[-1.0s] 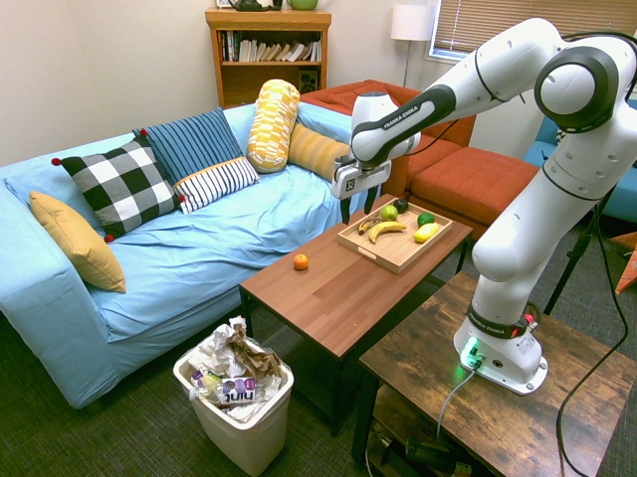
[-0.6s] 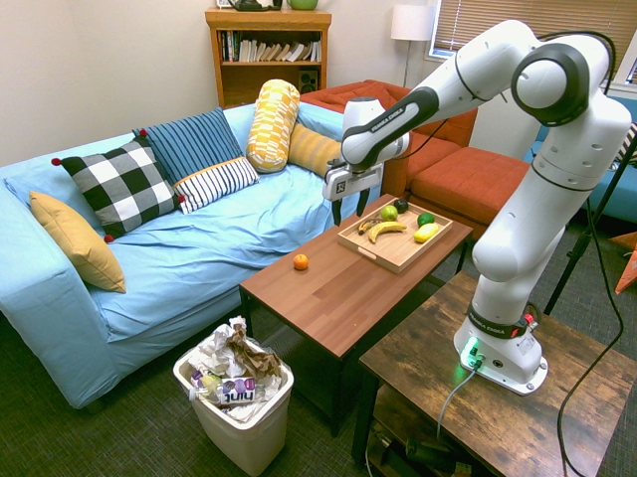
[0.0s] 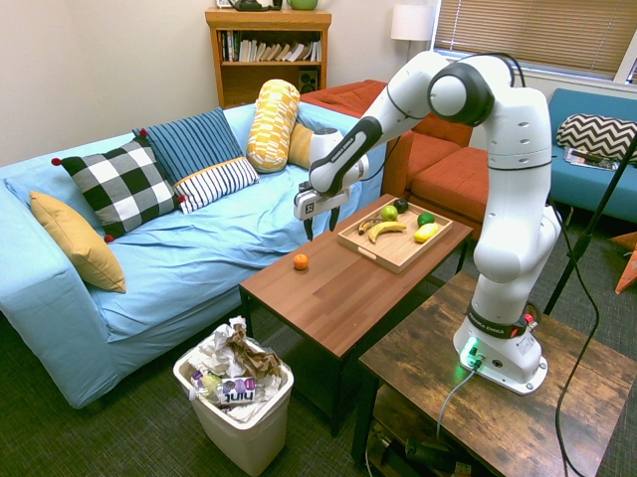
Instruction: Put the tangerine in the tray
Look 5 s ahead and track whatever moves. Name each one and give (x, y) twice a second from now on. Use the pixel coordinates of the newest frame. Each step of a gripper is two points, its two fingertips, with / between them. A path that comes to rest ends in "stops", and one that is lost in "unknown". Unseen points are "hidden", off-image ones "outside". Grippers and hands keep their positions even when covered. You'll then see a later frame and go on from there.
orange tangerine: (301, 262) (301, 262) (301, 262) (301, 262) (301, 262) (302, 254) (331, 225) (382, 213) (390, 233) (389, 240) (389, 241)
robot gripper: (311, 241)/(331, 231) (293, 255)/(314, 246) (289, 265)/(309, 255) (290, 269)/(310, 260) (293, 268)/(309, 261) (297, 259)/(308, 253) (325, 230)/(338, 224) (376, 217)/(389, 213) (384, 236)/(397, 234) (383, 243)/(396, 241) (383, 243)/(396, 241)

